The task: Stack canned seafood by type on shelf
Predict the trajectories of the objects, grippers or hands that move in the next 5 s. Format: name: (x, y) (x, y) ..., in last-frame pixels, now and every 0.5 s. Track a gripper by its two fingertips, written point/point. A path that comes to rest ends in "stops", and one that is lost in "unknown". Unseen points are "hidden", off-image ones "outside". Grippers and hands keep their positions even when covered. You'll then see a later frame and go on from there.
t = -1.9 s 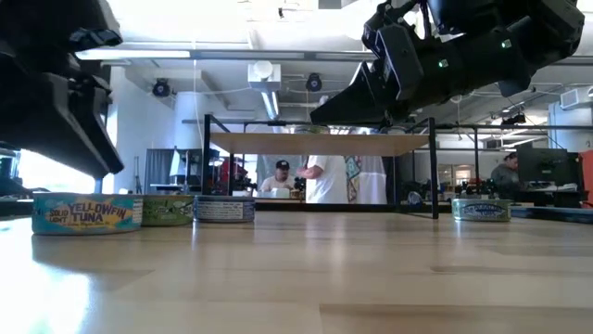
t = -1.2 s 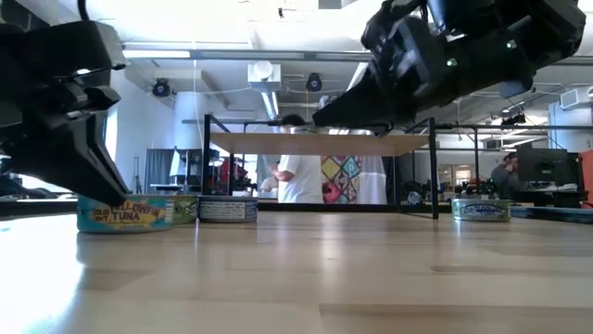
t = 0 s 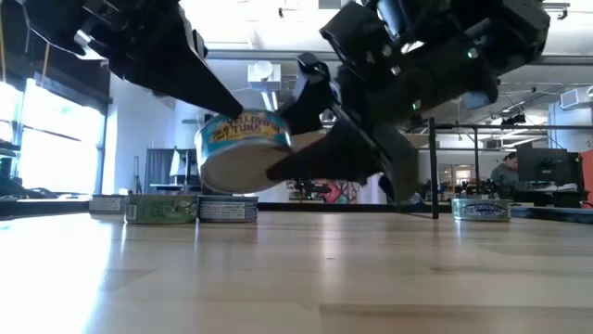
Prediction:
teal yellowfin tuna can: (245, 151) (257, 176) (252, 144) (247, 111) (243, 79) (245, 97) (247, 115) (249, 129) stops
robot's left gripper: (242, 111)/(242, 111) (245, 75)/(239, 75) (252, 122)/(247, 143) (242, 154)/(237, 165) (251, 56)/(249, 69) (252, 105)/(250, 113) (259, 107)/(256, 120) (244, 112)/(248, 116) (247, 122)/(247, 124) (270, 108)/(270, 108) (295, 124)/(295, 124)
robot's right gripper: (268, 172)/(254, 140) (264, 169)/(263, 159) (254, 160)/(256, 155) (269, 152)/(270, 146) (371, 155)/(373, 150) (383, 155)/(383, 157) (382, 155)/(383, 156) (375, 156)/(378, 157) (369, 155)/(375, 158) (366, 156)/(373, 159) (361, 157)/(371, 161)

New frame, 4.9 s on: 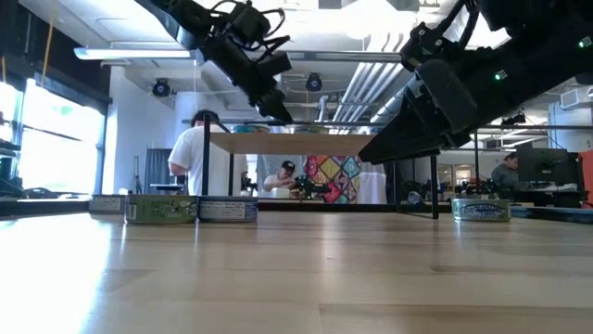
teal yellowfin tuna can: (251, 133) (251, 133) (251, 133) (251, 133) (251, 133) (250, 133) (251, 133) (261, 133) (268, 133) (263, 133) (262, 133)
robot's left gripper: (291, 121)/(291, 121) (308, 123)/(308, 123) (284, 105)/(284, 105) (253, 123)/(253, 123) (265, 122)/(265, 122) (267, 122)/(267, 122) (264, 123)/(264, 123) (274, 128)/(274, 128) (270, 124)/(270, 124) (263, 106)/(263, 106) (262, 129)/(262, 129)

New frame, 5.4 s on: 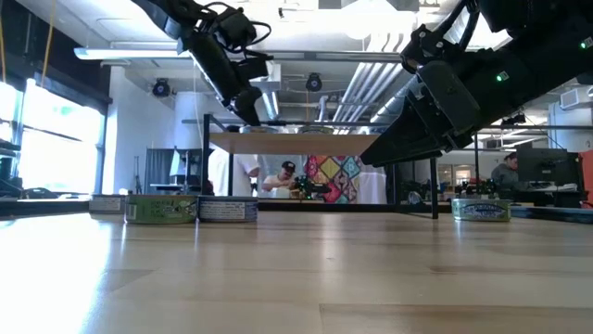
robot's left gripper: (257, 131)/(257, 131) (253, 133)/(253, 133) (260, 114)/(260, 114) (270, 106)/(270, 106) (260, 114)/(260, 114) (269, 107)/(269, 107) (291, 109)/(291, 109) (300, 117)/(300, 117) (316, 133)/(316, 133) (315, 132)/(315, 132) (312, 130)/(312, 130)
robot's right gripper: (363, 160)/(372, 163) (363, 160)/(372, 163) (370, 119)/(385, 125) (379, 86)/(385, 89) (385, 135)/(385, 135) (377, 114)/(377, 114) (339, 98)/(339, 98) (411, 118)/(411, 118) (415, 130)/(415, 130) stops

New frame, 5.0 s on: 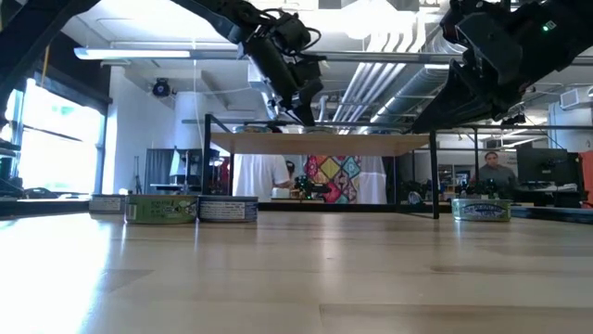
blue solid white tuna can: (227, 209) (227, 209) (227, 209) (227, 209) (227, 209) (227, 209) (236, 210) (248, 214) (253, 218) (250, 219) (262, 218)
robot's left gripper: (312, 130)/(312, 130) (320, 94)/(320, 94) (289, 50)/(289, 50) (242, 43)/(242, 43) (243, 55)/(243, 55) (253, 120)/(253, 120) (249, 200)/(249, 200) (274, 193)/(274, 193) (233, 196)/(233, 196) (179, 189)/(179, 189) (193, 202)/(193, 202)
robot's right gripper: (414, 128)/(414, 129) (420, 136)/(420, 136) (434, 160)/(434, 160) (358, 95)/(358, 95) (392, 30)/(387, 43) (474, 124)/(471, 134) (409, 130)/(413, 139) (391, 137)/(396, 145) (319, 205)/(326, 209) (287, 212)/(292, 215) (371, 192)/(366, 196)

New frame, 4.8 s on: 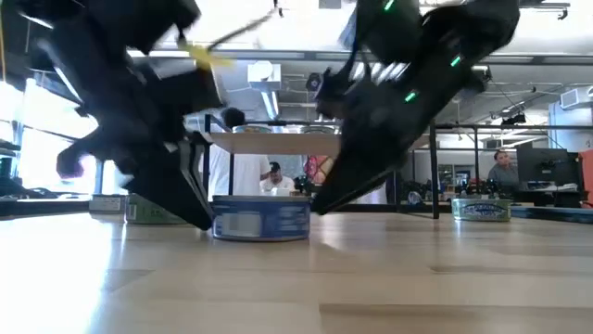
blue solid white tuna can: (261, 218) (262, 218) (294, 218) (299, 218) stops
robot's left gripper: (209, 227)/(209, 227) (192, 191)/(192, 191) (245, 215)/(245, 215) (219, 178)/(219, 178) (255, 209)/(255, 209) (253, 156)/(253, 156) (251, 165)/(251, 165) (276, 202)/(276, 202) (272, 198)/(272, 198) (270, 202)/(270, 202) (271, 205)/(271, 205)
robot's right gripper: (319, 206)/(321, 211) (341, 182)/(340, 176) (329, 219)/(332, 219) (359, 220)/(363, 216) (346, 228)/(351, 229) (388, 217)/(380, 215) (334, 168)/(321, 159) (355, 168)/(341, 159) (337, 180)/(324, 166) (339, 198)/(319, 173) (332, 178)/(313, 156)

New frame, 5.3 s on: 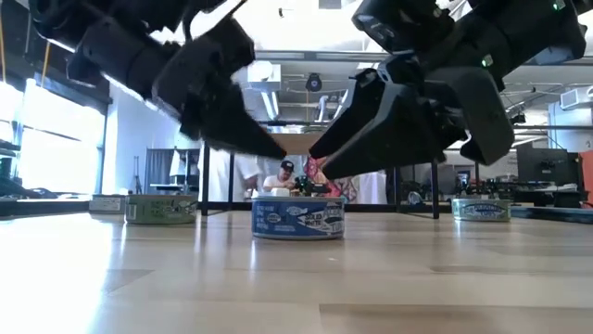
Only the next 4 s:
blue solid white tuna can: (298, 218) (288, 201) (264, 188) (287, 189) (293, 189) (301, 190) (313, 184) (345, 151) (377, 117)
robot's left gripper: (284, 161)/(284, 161) (263, 207)/(263, 207) (258, 217)/(258, 217) (265, 208)/(265, 208) (296, 167)/(296, 167) (270, 141)/(270, 141) (273, 184)/(273, 184) (273, 142)/(273, 142) (259, 106)/(259, 106)
robot's right gripper: (326, 172)/(314, 155) (340, 189)/(326, 173) (333, 185)/(316, 156) (314, 151)/(308, 131) (298, 174)/(291, 172) (311, 108)/(304, 105) (304, 164)/(299, 161) (333, 169)/(328, 166) (382, 71)/(383, 63)

